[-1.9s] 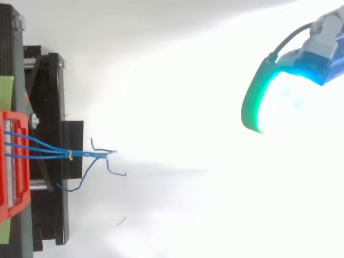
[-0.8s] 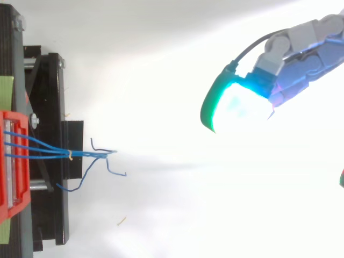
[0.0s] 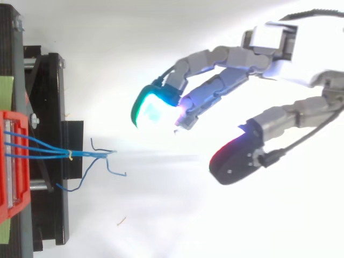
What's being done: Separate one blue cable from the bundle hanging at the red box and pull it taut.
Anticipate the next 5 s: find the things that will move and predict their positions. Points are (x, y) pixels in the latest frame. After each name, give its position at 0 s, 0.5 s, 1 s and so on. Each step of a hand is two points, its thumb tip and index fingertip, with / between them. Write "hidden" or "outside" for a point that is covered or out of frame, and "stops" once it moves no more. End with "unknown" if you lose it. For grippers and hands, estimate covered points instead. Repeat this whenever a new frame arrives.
blue cable: (62, 149) (62, 149) (62, 149) (62, 150) (62, 150) (64, 150) (69, 129) (74, 115) (78, 110) (79, 113) (79, 120)
blue cable: (69, 154) (69, 154) (69, 154) (67, 156) (68, 157) (71, 158) (72, 135) (73, 120) (73, 115) (73, 118) (74, 126)
blue cable: (66, 157) (66, 157) (66, 157) (66, 157) (66, 162) (66, 169) (68, 146) (70, 133) (72, 130) (75, 135) (76, 146)
five-fingered robot hand: (208, 169)/(149, 131) (159, 146)/(117, 115) (120, 159)/(81, 133) (108, 174)/(66, 156) (108, 186)/(66, 173) (109, 195)/(69, 186) (108, 169)/(73, 162) (98, 154)/(77, 146) (90, 144)/(74, 141) (93, 153)/(75, 144) (102, 171)/(81, 152)

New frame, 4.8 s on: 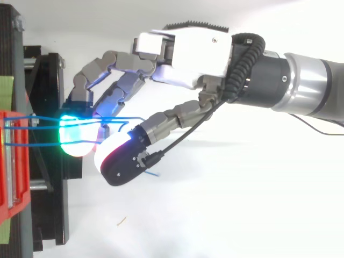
blue cable: (78, 119) (80, 121) (83, 122) (81, 120) (80, 117) (81, 115) (86, 113) (86, 113) (89, 105) (91, 97) (90, 100)
blue cable: (73, 125) (76, 127) (79, 129) (78, 127) (76, 124) (77, 124) (84, 132) (86, 129) (87, 118) (93, 120) (91, 126)
blue cable: (78, 142) (74, 152) (70, 161) (67, 166) (64, 169) stops
five-fingered robot hand: (101, 169)/(77, 151) (105, 174)/(85, 153) (109, 179)/(94, 155) (100, 156)/(92, 152) (92, 137)/(88, 149) (95, 156)/(85, 148) (93, 169)/(82, 158) (86, 167)/(81, 161) (90, 136)/(86, 145) (96, 114)/(89, 129) (88, 131)/(82, 134)

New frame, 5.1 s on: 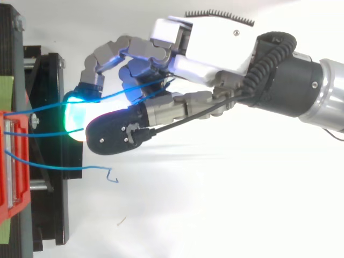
blue cable: (89, 101) (91, 104) (92, 107) (91, 109) (89, 112) (90, 116) (91, 118) (92, 113) (96, 102) (99, 95) (100, 94)
blue cable: (90, 127) (91, 136) (91, 145) (89, 155) (73, 163) stops
blue cable: (64, 169) (64, 169) (64, 169) (64, 169) (63, 169) (60, 169) stops
five-fingered robot hand: (85, 137)/(81, 137) (86, 142)/(84, 145) (89, 153)/(86, 151) (96, 172)/(86, 152) (89, 154)/(81, 148) (89, 155)/(78, 146) (89, 157)/(76, 145) (91, 156)/(77, 144) (98, 130)/(84, 126) (103, 112)/(91, 113) (102, 108)/(94, 110)

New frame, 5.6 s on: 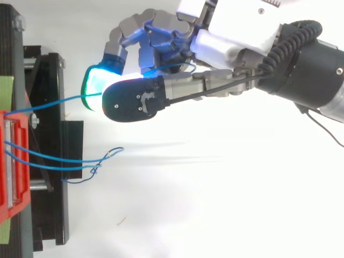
blue cable: (102, 94) (103, 102) (104, 110) (105, 115) (105, 114) (105, 115) (104, 120) stops
five-fingered robot hand: (102, 103)/(97, 108) (105, 112)/(102, 117) (108, 121)/(107, 126) (110, 127)/(110, 131) (110, 126)/(111, 132) (111, 128)/(112, 135) (113, 135)/(115, 140) (115, 137)/(118, 141) stops

